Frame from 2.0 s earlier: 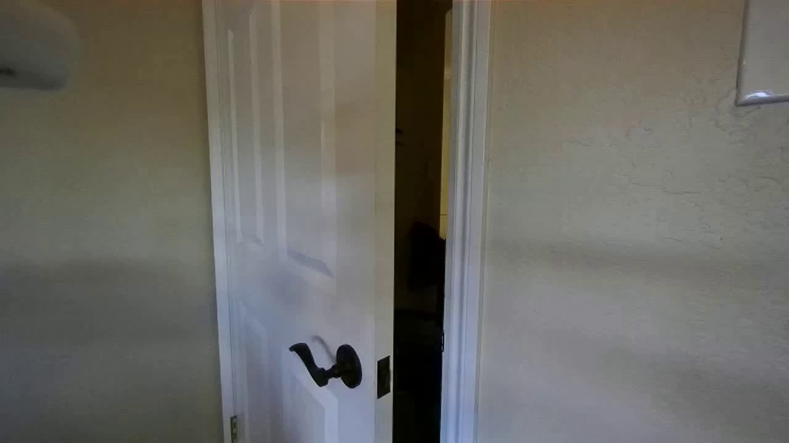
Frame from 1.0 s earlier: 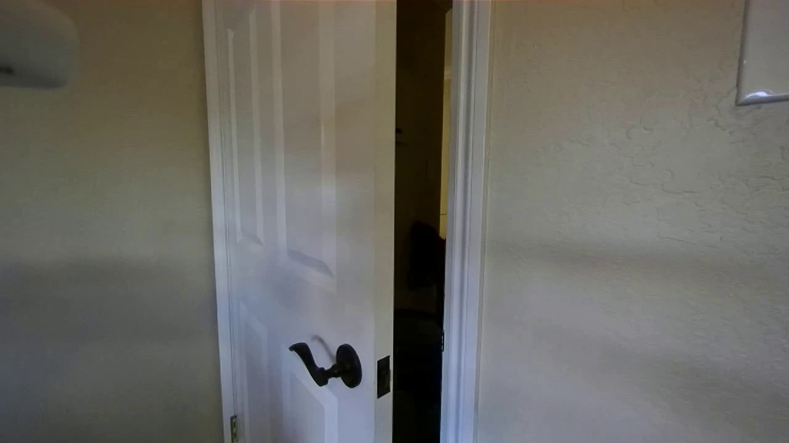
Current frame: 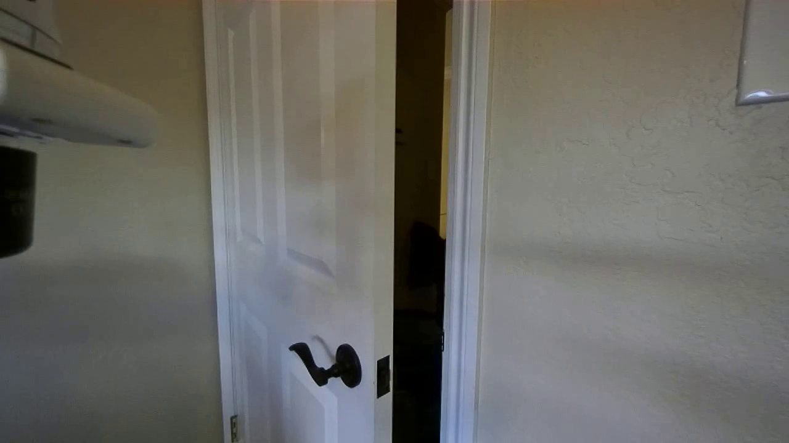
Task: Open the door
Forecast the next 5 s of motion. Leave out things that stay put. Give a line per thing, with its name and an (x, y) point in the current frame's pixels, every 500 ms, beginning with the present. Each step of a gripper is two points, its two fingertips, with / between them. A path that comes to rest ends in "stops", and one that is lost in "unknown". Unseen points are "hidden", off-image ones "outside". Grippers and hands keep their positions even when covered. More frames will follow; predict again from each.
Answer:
gripper: outside outside/(98, 383) (128, 430)/(151, 373) (150, 420)/(182, 363) (221, 383)/(253, 338) (251, 364)/(290, 327) (265, 367)/(305, 332) (264, 379)/(305, 345) (262, 379)/(303, 345) (284, 386)/(323, 349) (285, 389)/(325, 351)

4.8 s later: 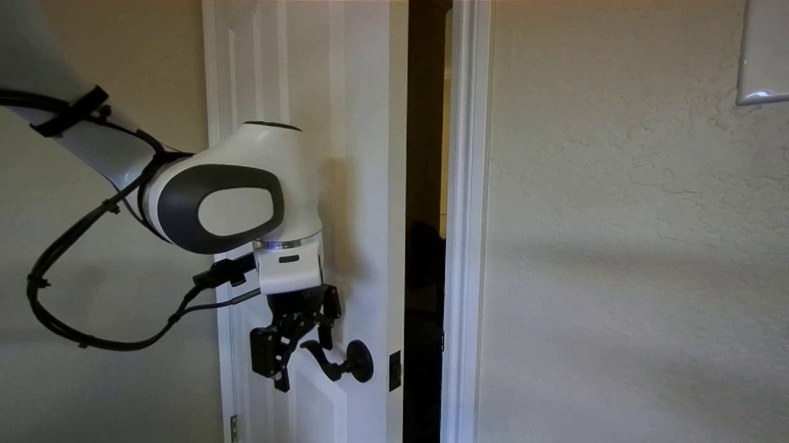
white panelled door: (317, 218) (315, 218) (311, 218) (309, 218) (311, 218) (312, 218) (313, 218) (314, 218) (314, 218) (311, 218) (295, 218)
gripper: (285, 388)/(325, 350) (283, 395)/(322, 355) (273, 404)/(313, 362) (211, 405)/(257, 361) (200, 380)/(247, 337) (235, 355)/(275, 312) (274, 359)/(307, 318) (287, 377)/(319, 335) (285, 400)/(319, 357) (281, 400)/(315, 357) (255, 400)/(293, 356)

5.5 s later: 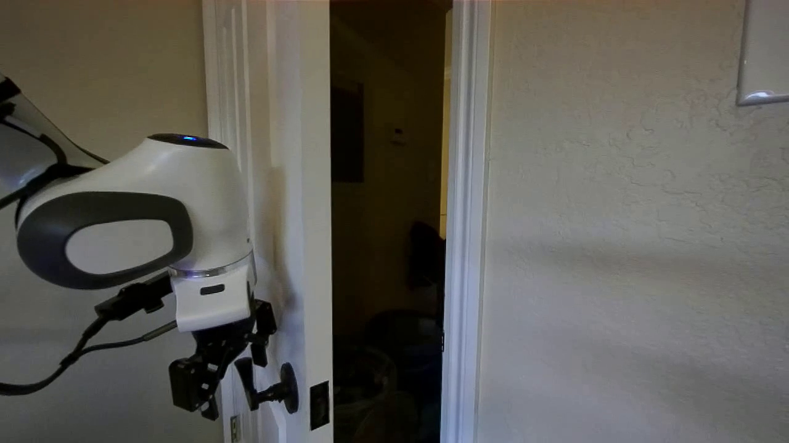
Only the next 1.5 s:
gripper: (214, 413)/(259, 366) (213, 338)/(236, 296) (101, 300)/(132, 262) (13, 332)/(70, 290)

